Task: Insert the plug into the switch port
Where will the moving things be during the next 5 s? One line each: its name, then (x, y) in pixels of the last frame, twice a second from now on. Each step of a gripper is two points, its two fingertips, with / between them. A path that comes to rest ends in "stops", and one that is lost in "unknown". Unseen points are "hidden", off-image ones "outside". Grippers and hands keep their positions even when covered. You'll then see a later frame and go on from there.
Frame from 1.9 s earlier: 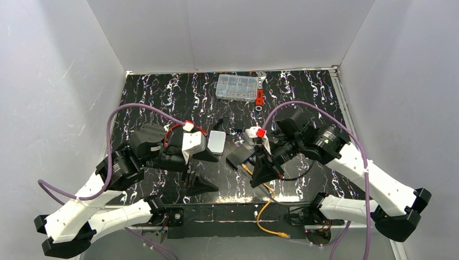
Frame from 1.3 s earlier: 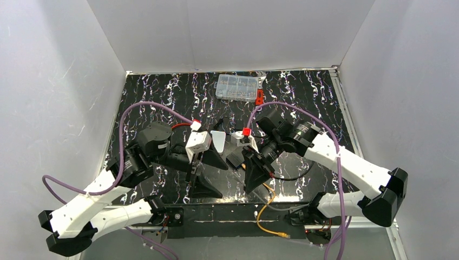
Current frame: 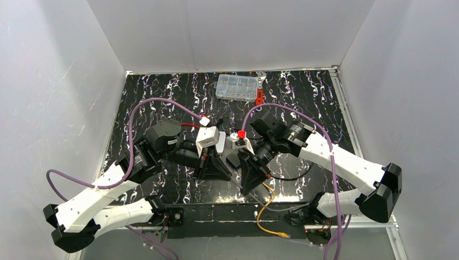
grey ethernet cable: (268, 204) (267, 199) (267, 195) (268, 192) (269, 190) (270, 191) (270, 191) (271, 191) (273, 192) (274, 194) (273, 196)
left gripper: (231, 180)/(232, 175) (231, 169)/(232, 166) (230, 161)/(231, 159) (227, 157)/(229, 155) (224, 156)/(226, 154) (224, 156)/(225, 154) (223, 157)/(225, 154) (226, 154)/(229, 150) (231, 151)/(236, 144) (237, 148)/(243, 141) (244, 147)/(249, 141)
right gripper: (244, 195)/(242, 192) (244, 183)/(241, 172) (242, 169)/(241, 156) (236, 164)/(237, 151) (228, 163)/(230, 151) (226, 162)/(228, 153) (225, 160)/(227, 155) (235, 159)/(236, 154) (251, 157)/(250, 154) (259, 157)/(257, 154) (260, 162)/(257, 159)

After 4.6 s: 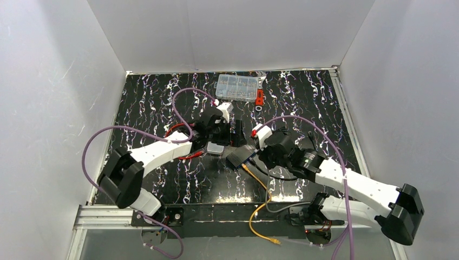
black network switch: (240, 156) (240, 156) (240, 156) (238, 156) (230, 164) (230, 165) stops
thick black cable: (288, 162) (288, 162) (288, 162) (285, 163) (276, 164) stops
left gripper: (238, 147)/(244, 141) (245, 147)/(250, 141) (247, 146)/(253, 140) (240, 152)/(248, 147) (225, 166)/(235, 160) (227, 163)/(237, 157) (229, 160)/(239, 154) stops
right gripper: (260, 157)/(257, 154) (260, 163)/(257, 159) (263, 163)/(261, 159) (257, 163)/(255, 159) (250, 171)/(248, 168) (250, 171)/(248, 168) (250, 170)/(248, 167) (249, 170)/(247, 167) (248, 169)/(246, 166) stops

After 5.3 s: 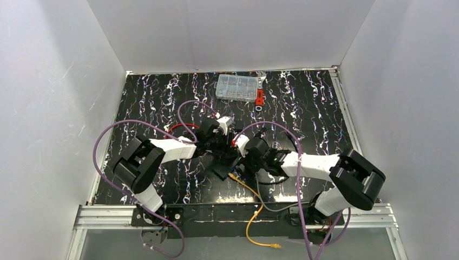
black network switch: (226, 165) (226, 164) (226, 164) (228, 164) (229, 164) (245, 139) (269, 123) (289, 112) (298, 104) (301, 109) (301, 109)
grey ethernet cable: (271, 200) (271, 199) (272, 198) (274, 196) (275, 194) (281, 186) (286, 174) (298, 165) (308, 158) (302, 161) (302, 161)
yellow ethernet cable: (255, 212) (255, 212) (256, 211) (257, 209) (257, 208) (259, 192) (261, 172) (266, 148) (272, 137) stops
thick black cable: (275, 164) (275, 164) (274, 162) (273, 158) (273, 154) (287, 153) (306, 149) (321, 145) (328, 142) (324, 145) (324, 145)
left gripper: (226, 159)/(235, 154) (225, 158)/(235, 153) (226, 159)/(235, 153) (226, 160)/(237, 155) (227, 161)/(238, 156) (226, 154)/(235, 147) (218, 157)/(228, 149) (217, 159)/(227, 150) (217, 159)/(227, 151) (216, 160)/(226, 151) (215, 158)/(222, 149)
right gripper: (244, 169)/(242, 166) (243, 167)/(241, 164) (243, 165)/(241, 161) (245, 161)/(243, 158) (246, 158)/(244, 154) (262, 144)/(260, 141) (282, 134)/(280, 130) (300, 121)/(298, 119) (310, 112)/(307, 110) (310, 108)/(302, 104) (284, 108)/(277, 101)

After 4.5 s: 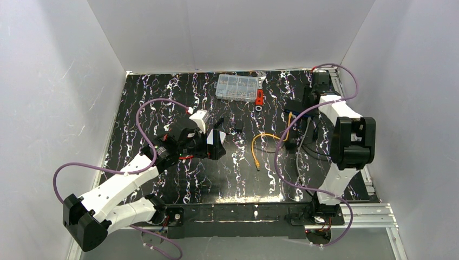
small black adapter with thin cord: (228, 127) (228, 127) (228, 127) (228, 127) (228, 127) (228, 127) (228, 127) (227, 125) (223, 122) (219, 118) (227, 128)
left gripper: (216, 160)/(226, 152) (215, 158)/(222, 149) (213, 156)/(219, 148) (209, 155)/(215, 147) (204, 157)/(211, 148) (203, 159)/(210, 150) (202, 161)/(209, 152) (202, 162)/(209, 153) (203, 163)/(211, 154) (206, 165)/(218, 154) (215, 164)/(225, 153)
right gripper: (311, 108)/(304, 104) (285, 108)/(278, 101) (263, 121)/(254, 113) (241, 130)/(232, 123) (224, 125)/(218, 119) (220, 125)/(214, 120) (220, 127)/(214, 123) (221, 127)/(216, 125) (222, 123)/(219, 121) (223, 117)/(222, 115) (226, 126)/(226, 124)

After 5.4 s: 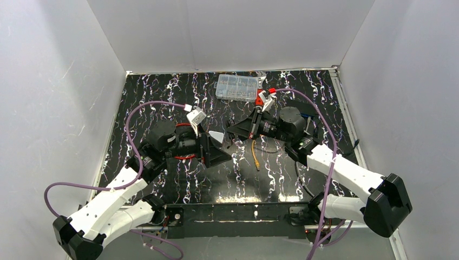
small black adapter with thin cord: (229, 134) (228, 134) (228, 134) (229, 132) (230, 130) (232, 131) (235, 131) (236, 131) (235, 131) (235, 140) (240, 152)
left gripper: (232, 158)/(222, 147) (232, 160)/(225, 146) (233, 161)/(228, 146) (233, 163)/(230, 149) (233, 164)/(231, 153) (233, 161)/(232, 156) (232, 160)/(232, 157) (232, 160)/(232, 157) (233, 160)/(232, 157) (234, 161)/(233, 159) (234, 168)/(234, 166)
right gripper: (227, 131)/(227, 129) (227, 131)/(226, 129) (226, 131)/(225, 129) (226, 127)/(226, 125) (228, 123)/(227, 121) (229, 123)/(228, 121) (230, 122)/(229, 120) (231, 121)/(230, 119) (232, 122)/(231, 120) (235, 133)/(234, 131) (240, 148)/(240, 145)

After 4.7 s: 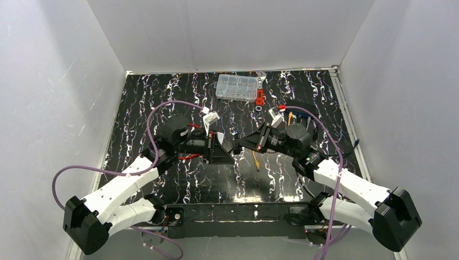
small black adapter with thin cord: (237, 147) (244, 156) (244, 157) (243, 158) (242, 160) (241, 163) (240, 165) stops
left gripper: (235, 162)/(234, 160) (234, 174)/(234, 172) (232, 179)/(233, 177) (231, 182)/(232, 180) (229, 186)/(231, 184) (228, 188)/(230, 186) (227, 191)/(228, 188) (227, 191)/(228, 189) (227, 192)/(229, 189) (226, 191)/(229, 187) (221, 181)/(227, 177)
right gripper: (237, 143)/(236, 141) (243, 152)/(243, 149) (245, 156)/(246, 150) (248, 155)/(252, 146) (244, 162)/(249, 151) (241, 168)/(245, 157) (238, 173)/(241, 163) (238, 175)/(241, 164) (238, 175)/(241, 164) (239, 175)/(242, 164) (241, 177)/(243, 164)

